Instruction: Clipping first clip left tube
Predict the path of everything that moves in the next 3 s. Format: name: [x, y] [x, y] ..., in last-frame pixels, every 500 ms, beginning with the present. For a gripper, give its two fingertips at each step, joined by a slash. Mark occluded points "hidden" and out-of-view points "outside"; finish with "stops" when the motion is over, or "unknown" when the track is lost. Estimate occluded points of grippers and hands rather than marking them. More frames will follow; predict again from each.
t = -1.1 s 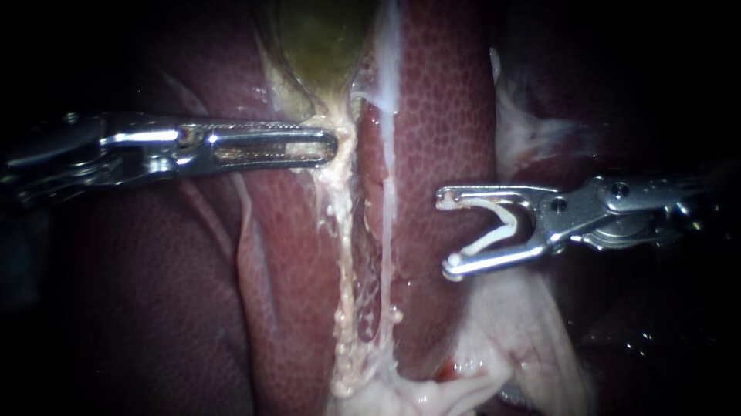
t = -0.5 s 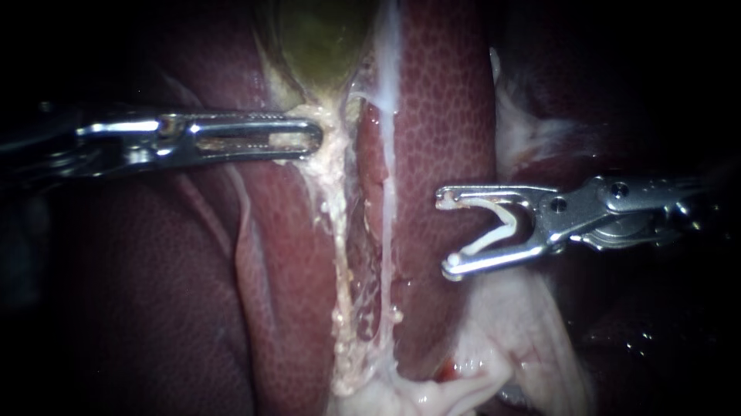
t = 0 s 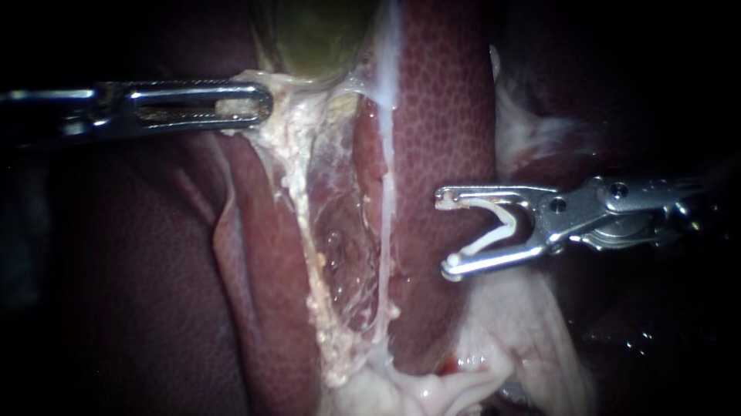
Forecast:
white surgical clip: [482, 229] [434, 239] [387, 249] [339, 259] [323, 284] [309, 302] [304, 305]
right gripper: [438, 196]/[445, 272] [393, 208]/[397, 280] [348, 219]/[349, 289] [303, 230]/[301, 298] [287, 256]/[287, 324] [268, 277]/[276, 342] [263, 280]/[272, 343]

